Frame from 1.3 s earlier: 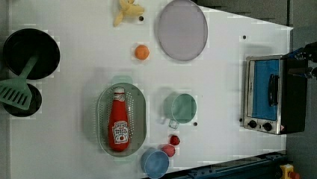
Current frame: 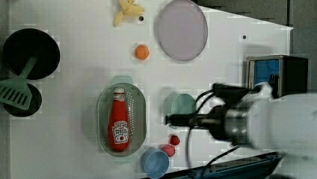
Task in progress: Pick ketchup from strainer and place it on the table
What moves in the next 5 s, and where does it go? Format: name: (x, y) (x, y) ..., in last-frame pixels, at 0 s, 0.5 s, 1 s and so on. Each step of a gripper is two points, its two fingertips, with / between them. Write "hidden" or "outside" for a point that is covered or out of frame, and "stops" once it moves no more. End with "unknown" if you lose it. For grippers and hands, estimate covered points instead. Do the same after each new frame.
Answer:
red ketchup bottle: (119, 122) (119, 122) (119, 122) (117, 122) (119, 123) (124, 124) (145, 115) (191, 87) (231, 80) (232, 87) (217, 92)
black robot gripper: (165, 119)/(174, 121) (129, 128)/(137, 132) (110, 129)/(123, 132) (106, 126)/(123, 127) (109, 126)/(125, 127) (117, 126)/(130, 127) (137, 117)/(149, 118) (184, 87)/(196, 89) (226, 78)/(237, 81) (228, 85)/(238, 89) (212, 92)/(223, 93)

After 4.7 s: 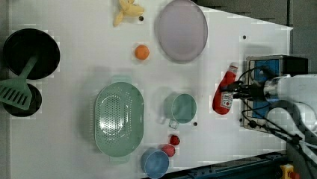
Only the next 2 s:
red ketchup bottle: (225, 91) (211, 94) (207, 94) stops
black robot gripper: (221, 89)/(232, 93) (206, 94)/(216, 93) (231, 84)/(242, 89) (272, 69)/(285, 84) (300, 59)/(314, 80)

